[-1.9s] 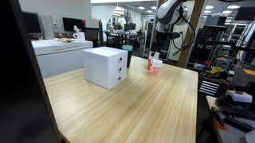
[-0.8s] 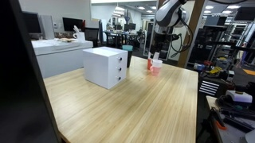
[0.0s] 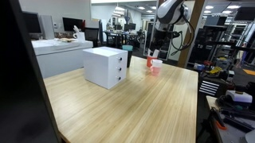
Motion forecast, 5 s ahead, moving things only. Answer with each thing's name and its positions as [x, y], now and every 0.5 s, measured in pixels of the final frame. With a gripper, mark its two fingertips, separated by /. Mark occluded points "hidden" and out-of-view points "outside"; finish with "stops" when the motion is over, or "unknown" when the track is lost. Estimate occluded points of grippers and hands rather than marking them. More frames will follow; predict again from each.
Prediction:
gripper: [156, 54]/[151, 55] [155, 53]/[150, 55] [155, 48]/[149, 51] [151, 43]/[145, 45] [142, 38]/[136, 40] [133, 41]/[127, 44] [128, 42]/[122, 45] [128, 43]/[122, 45] [126, 43]/[120, 45] [127, 46]/[121, 48] [127, 48]/[124, 50]

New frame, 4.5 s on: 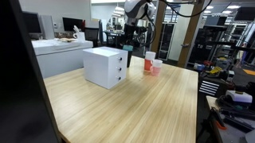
teal plastic cup: [127, 52] [131, 52] [132, 52] [132, 52] [133, 52] [133, 52] [133, 52] [133, 52] [133, 52] [132, 52] [131, 49]
gripper: [127, 46]/[122, 49] [128, 48]/[124, 50] [129, 47]/[127, 48] [132, 42]/[128, 45] [136, 45]/[133, 48] [135, 45]/[133, 47] [136, 45]/[134, 48] [136, 46]/[134, 49] stops

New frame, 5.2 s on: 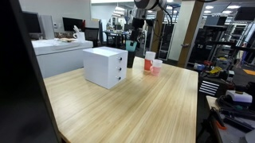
teal plastic cup: [131, 47] [131, 37] [135, 38] [140, 50] [141, 62] [146, 71] stops
gripper: [134, 43]/[132, 46] [134, 32]/[131, 35] [138, 34]/[135, 36] [143, 46]/[141, 49] [144, 58]/[143, 62] [143, 62]/[143, 69] [145, 56]/[143, 61] [145, 60]/[148, 65] [145, 64]/[151, 69] [144, 68]/[151, 74] [145, 71]/[152, 76]

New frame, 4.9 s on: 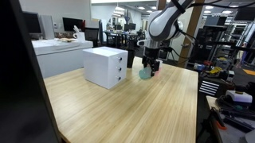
teal plastic cup: [146, 72] [146, 72] [146, 69] [147, 62] [148, 63] [149, 64] [149, 65] [148, 66] hidden hidden hidden
gripper: [145, 71]/[152, 76] [145, 71]/[152, 75] [144, 67]/[152, 72] [144, 58]/[153, 65] [144, 57]/[153, 64] [144, 58]/[154, 64] [144, 59]/[154, 65] [144, 59]/[153, 66] [145, 58]/[154, 64] [147, 59]/[157, 64] [147, 59]/[157, 65]

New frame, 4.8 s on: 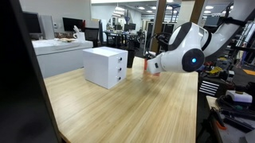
teal plastic cup: hidden hidden [135, 79] [134, 78] [132, 77] [139, 79] [145, 81] [146, 81] [144, 81] [140, 79] [136, 78]
gripper: [147, 59]/[157, 64] [146, 59]/[158, 65] [146, 55]/[157, 63] [148, 46]/[159, 56] [150, 50]/[161, 58] [147, 57]/[159, 65] [149, 62]/[161, 68] [150, 63]/[159, 70] [146, 68]/[150, 76] [140, 68]/[139, 77] [141, 71]/[140, 77]

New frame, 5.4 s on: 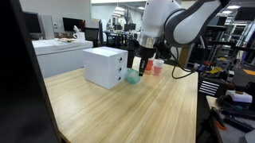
teal plastic cup: [133, 76] [133, 73] [137, 70] [143, 67] [149, 64] [159, 67] [168, 71] [171, 74] stops
gripper: [141, 74]/[141, 76] [141, 71]/[140, 71] [140, 61]/[140, 61] [146, 57]/[146, 58] [154, 57]/[154, 57] [162, 58]/[163, 58] [168, 61]/[168, 62] [170, 65]/[171, 66] [167, 64]/[173, 67] [157, 51]/[165, 57] [154, 41]/[157, 45]

